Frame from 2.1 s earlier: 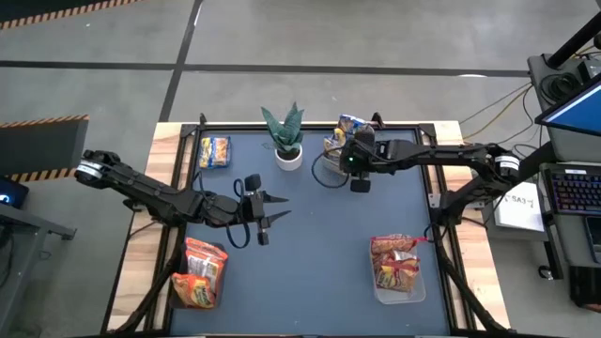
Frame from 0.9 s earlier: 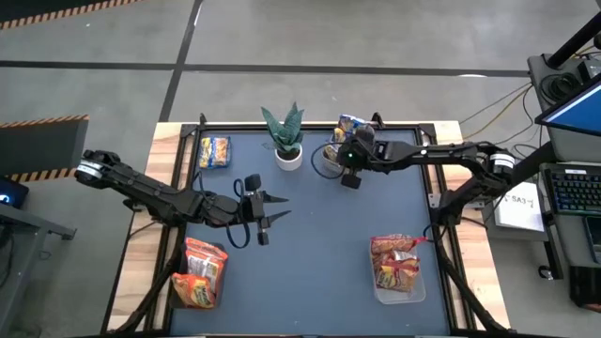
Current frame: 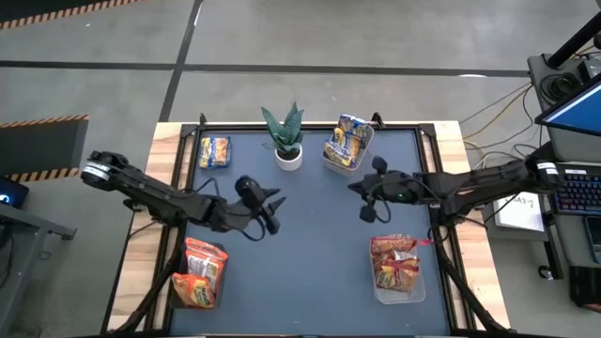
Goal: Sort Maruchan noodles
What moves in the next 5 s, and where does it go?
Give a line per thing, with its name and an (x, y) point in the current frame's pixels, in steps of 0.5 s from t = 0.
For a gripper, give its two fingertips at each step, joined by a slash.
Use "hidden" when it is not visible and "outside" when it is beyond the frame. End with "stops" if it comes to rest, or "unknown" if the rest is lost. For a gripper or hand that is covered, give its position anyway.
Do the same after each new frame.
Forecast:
blue and yellow noodle packet: (215, 152) (215, 152) (215, 152) (215, 152) (215, 152) (214, 150) (213, 147) (214, 149) (229, 159) (250, 186) (302, 198)
robot's left gripper: (281, 190)/(286, 196) (232, 182)/(235, 183) (221, 169)/(222, 170) (217, 159)/(224, 164) (222, 159)/(230, 164) (222, 162)/(230, 166) (220, 163)/(225, 165) (225, 165)/(225, 165) (237, 170)/(237, 170) (255, 199)/(255, 199) (299, 210)/(300, 210)

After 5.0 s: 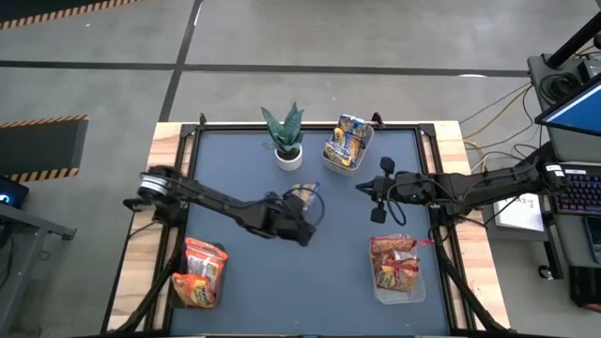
robot's left gripper: (299, 210)/(300, 210) (304, 213)/(308, 217) (299, 220)/(299, 224) (293, 204)/(293, 204) (293, 202)/(293, 202) (291, 205)/(291, 205) stops
robot's right gripper: (355, 188)/(355, 187) (355, 188)/(355, 188) (354, 194)/(354, 194) (352, 192)/(352, 192) (336, 185)/(336, 185) (325, 193)/(330, 189) (322, 195)/(333, 189) (317, 197)/(328, 191) (310, 195)/(320, 190) (307, 196)/(316, 191) (306, 195)/(312, 191)

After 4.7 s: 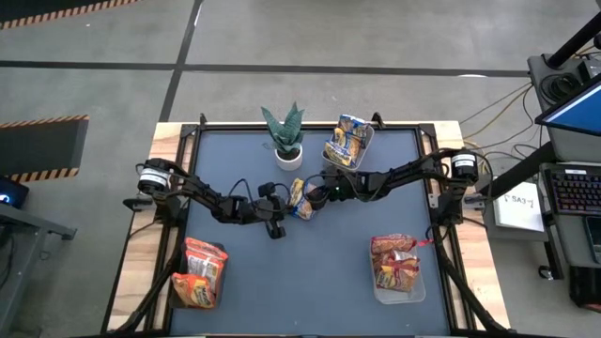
blue and yellow noodle packet: (303, 199) (302, 198) (301, 199) (300, 200) (304, 191) (320, 159) (349, 130) (347, 134) (347, 137) stops
robot's left gripper: (292, 209)/(292, 209) (292, 208)/(292, 208) (292, 206)/(293, 211) (288, 206)/(289, 211) (275, 199)/(276, 205) (271, 197)/(273, 202) stops
robot's right gripper: (306, 195)/(314, 190) (306, 194)/(311, 191) (307, 195)/(311, 192) (307, 195)/(310, 193) (307, 188)/(310, 186) (329, 155)/(332, 152) (359, 127)/(362, 124) (354, 131)/(357, 129) (351, 137)/(355, 133) (355, 132)/(364, 127) (355, 126)/(356, 126)

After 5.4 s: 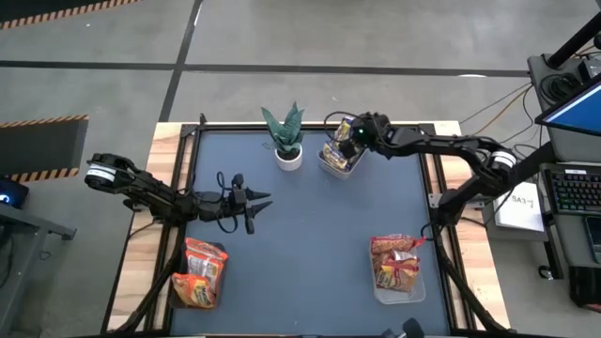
robot's left gripper: (271, 196)/(272, 201) (271, 196)/(272, 201) (271, 196)/(272, 201) (275, 194)/(277, 199) (282, 195)/(283, 200) (249, 187)/(249, 187) (238, 183)/(238, 183) (236, 187)/(236, 187) (236, 183)/(236, 183) stops
robot's right gripper: (353, 133)/(353, 132) (353, 136)/(354, 136) (357, 128)/(357, 128) (355, 162)/(355, 161) (357, 192)/(357, 192) (380, 193)/(380, 193) (385, 199)/(385, 198) (382, 204)/(382, 204) (379, 198)/(379, 198) stops

